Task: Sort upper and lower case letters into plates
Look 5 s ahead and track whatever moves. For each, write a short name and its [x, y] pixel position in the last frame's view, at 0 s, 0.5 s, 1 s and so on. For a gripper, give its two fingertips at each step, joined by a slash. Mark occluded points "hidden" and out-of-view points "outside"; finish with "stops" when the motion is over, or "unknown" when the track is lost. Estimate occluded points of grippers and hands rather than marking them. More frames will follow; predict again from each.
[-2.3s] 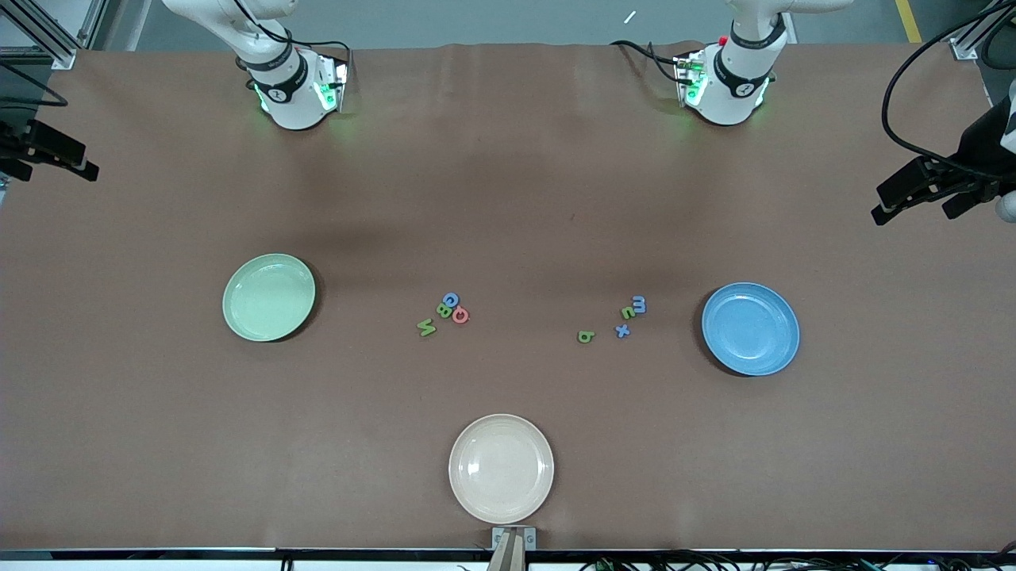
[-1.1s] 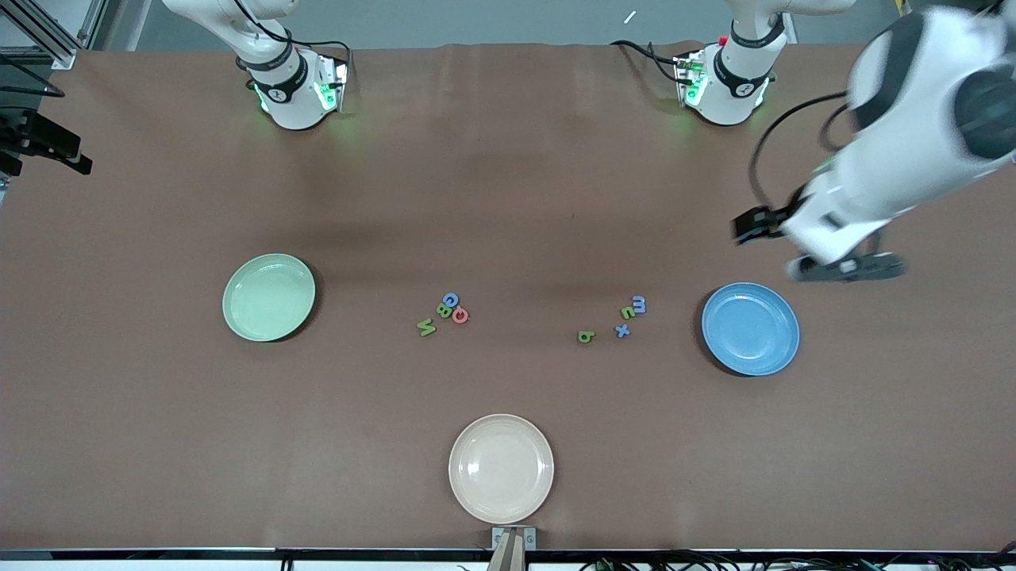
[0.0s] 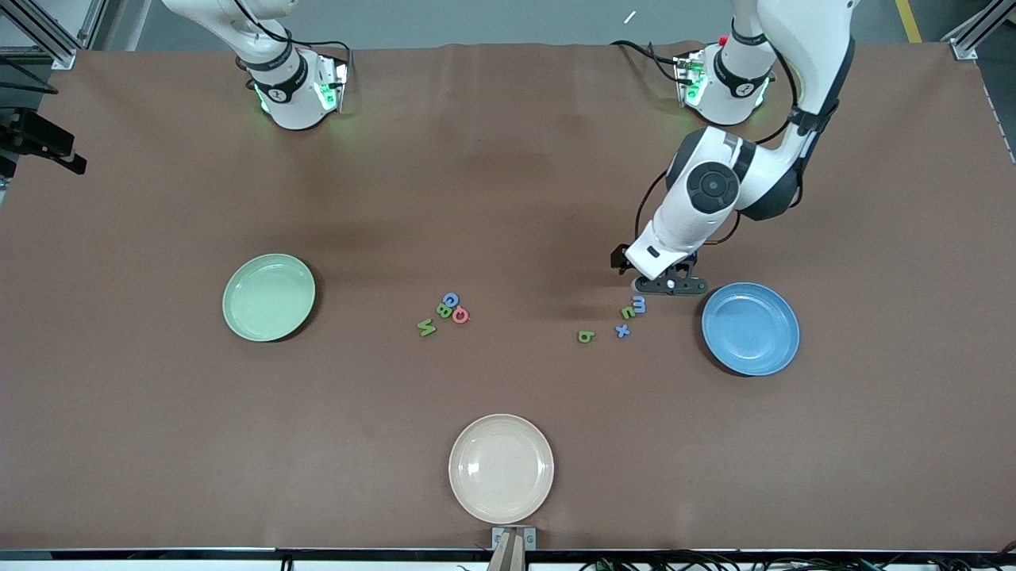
blue letter m: [638, 305] hidden hidden hidden hidden hidden hidden hidden hidden [772, 336] hidden
robot's left gripper: [622, 271]/[665, 273] [619, 284]/[659, 287] [624, 296]/[657, 298] [629, 301]/[652, 303] [634, 305]/[646, 306] [653, 304]/[665, 303] [744, 297]/[757, 297] [764, 326]/[776, 327] [770, 331]/[783, 331] [761, 335]/[789, 336] [705, 332]/[749, 329]
robot's right gripper: [19, 173]/[84, 170] [30, 192]/[92, 190] [60, 245]/[116, 245] [112, 245]/[159, 259] [220, 271]/[260, 298] [336, 307]/[365, 341] [382, 312]/[406, 347] [400, 315]/[419, 344] [409, 317]/[426, 344] [418, 317]/[432, 341] [424, 323]/[432, 335]

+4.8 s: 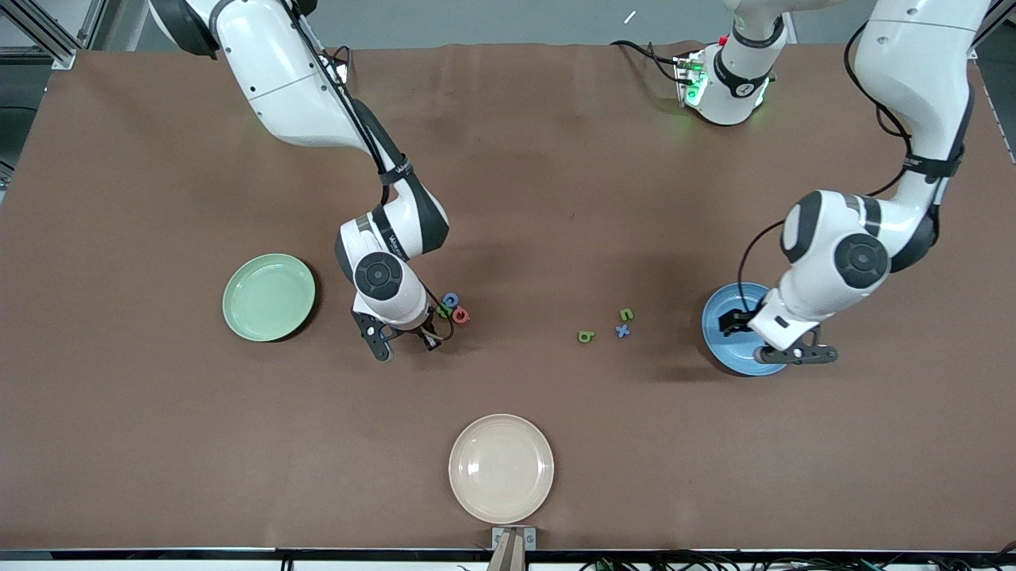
robot's left gripper: [728, 333]/[773, 333] [648, 327]/[689, 318] [610, 327]/[649, 314] [617, 325]/[647, 313] [617, 319]/[643, 309] [615, 315]/[638, 307] [623, 316]/[633, 312] [633, 320]/[644, 316] [713, 309]/[725, 308] [769, 315]/[781, 315] [758, 319]/[770, 319]
robot's right gripper: [422, 319]/[433, 337] [419, 323]/[426, 335] [331, 316]/[341, 326] [265, 284]/[277, 292] [267, 277]/[277, 285] [250, 276]/[260, 284] [271, 271]/[282, 278] [269, 266]/[285, 276] [238, 272]/[275, 293] [340, 279]/[373, 305] [399, 296]/[429, 323]

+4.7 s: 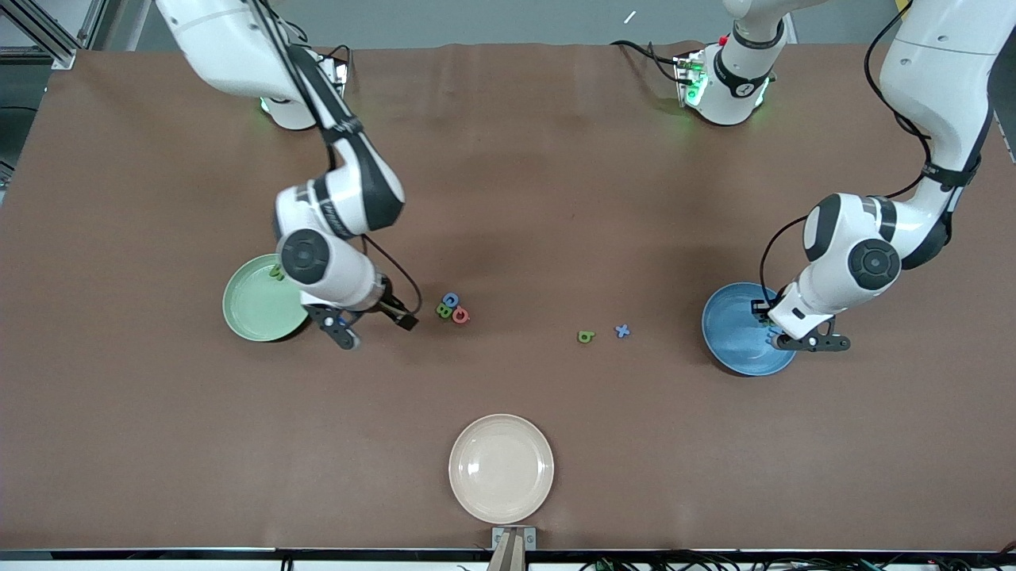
robot's left gripper: [763, 319]/[775, 319] [758, 318]/[770, 319] [755, 317]/[768, 318] [743, 316]/[785, 317] [666, 321]/[710, 315] [614, 328]/[654, 318] [606, 336]/[644, 323] [608, 336]/[639, 326] [612, 334]/[633, 327] [616, 332]/[627, 329] [633, 334]/[645, 331]
robot's right gripper: [380, 289]/[410, 317] [404, 301]/[433, 329] [421, 307]/[442, 326] [426, 308]/[448, 326] [435, 302]/[457, 320] [438, 304]/[453, 316] [440, 305]/[451, 314] [379, 309]/[391, 319] [295, 304]/[308, 312] [241, 300]/[254, 304] [250, 290]/[263, 294]

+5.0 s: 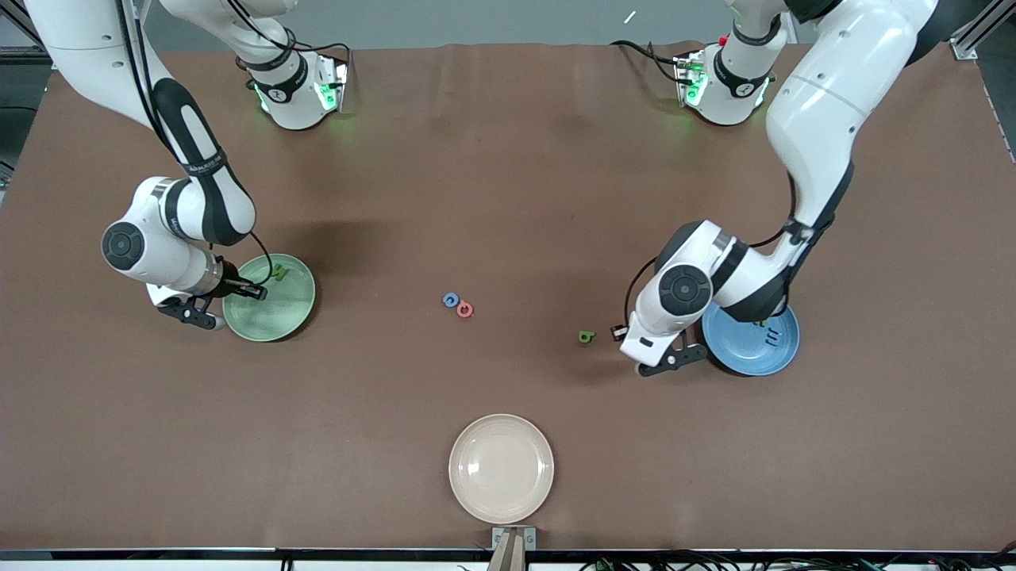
robot's left gripper: [632, 335]/[644, 331] [697, 318]/[710, 316] [746, 314]/[758, 313] [734, 315]/[746, 315] [732, 317]/[752, 317] [702, 312]/[748, 312] [614, 308]/[658, 303] [587, 327]/[628, 317] [577, 340]/[617, 330] [576, 336]/[608, 328] [578, 337]/[602, 331]
robot's right gripper: [250, 290]/[263, 294] [251, 286]/[268, 292] [244, 287]/[281, 301] [341, 289]/[376, 311] [400, 299]/[429, 325] [425, 291]/[453, 318] [426, 291]/[453, 317] [423, 291]/[451, 318] [429, 288]/[456, 312] [435, 287]/[458, 310] [442, 293]/[455, 306]

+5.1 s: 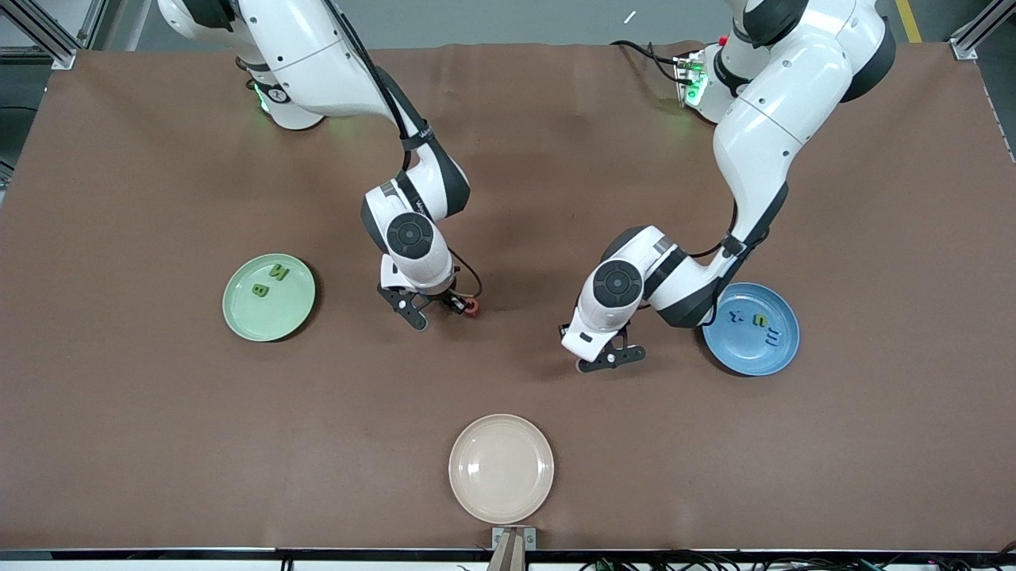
robot's left gripper: [579, 338]/[599, 333] [584, 344]/[600, 341] [628, 342]/[645, 339] [713, 335]/[731, 334] [740, 345]/[757, 346] [739, 347]/[756, 348] [737, 346]/[754, 346] [741, 346]/[765, 347] [766, 333]/[814, 333] [787, 322]/[836, 320] [801, 307]/[847, 310]
robot's right gripper: [442, 294]/[453, 304] [394, 301]/[405, 310] [322, 298]/[334, 306] [286, 291]/[299, 298] [285, 278]/[297, 285] [281, 278]/[294, 285] [268, 272]/[300, 289] [311, 272]/[346, 294] [389, 293]/[422, 318] [424, 302]/[456, 327] [445, 297]/[477, 320]

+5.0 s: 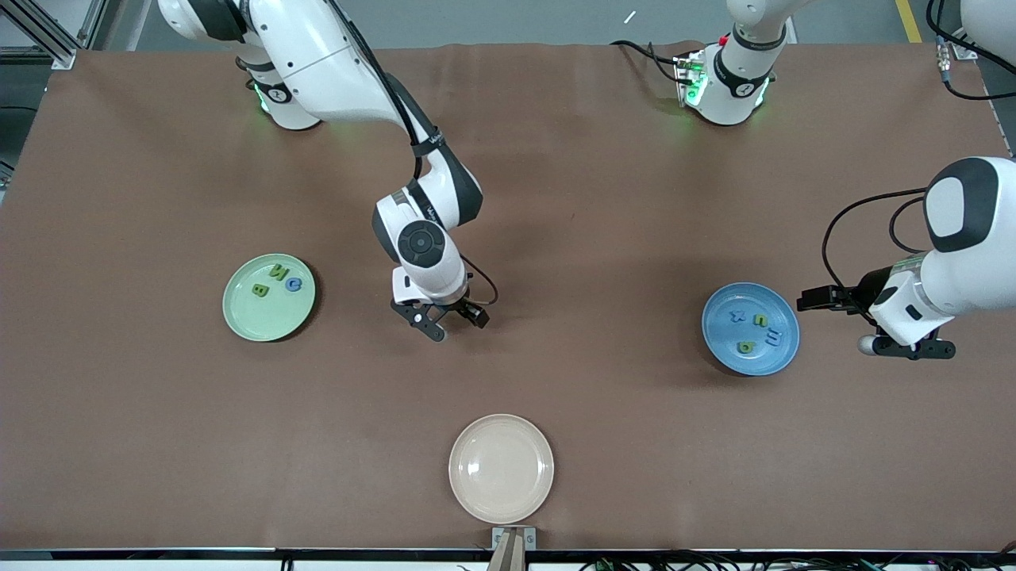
red letter Q: hidden hidden [470, 306] [472, 306] hidden hidden hidden hidden hidden hidden [275, 305]
robot's left gripper: [801, 307]/[847, 310] [775, 305]/[823, 306] [804, 279]/[857, 281] [852, 226]/[913, 229] [880, 219]/[948, 220] [888, 218]/[956, 219] [890, 218]/[957, 219] [879, 217]/[947, 219] stops
robot's right gripper: [445, 297]/[476, 320] [454, 290]/[485, 313] [459, 293]/[486, 312] [467, 302]/[480, 311] [429, 308]/[441, 318] [315, 301]/[330, 308] [265, 287]/[279, 292] [264, 297]/[278, 301] [267, 298]/[281, 302] [256, 293]/[288, 302] [226, 284]/[267, 292]

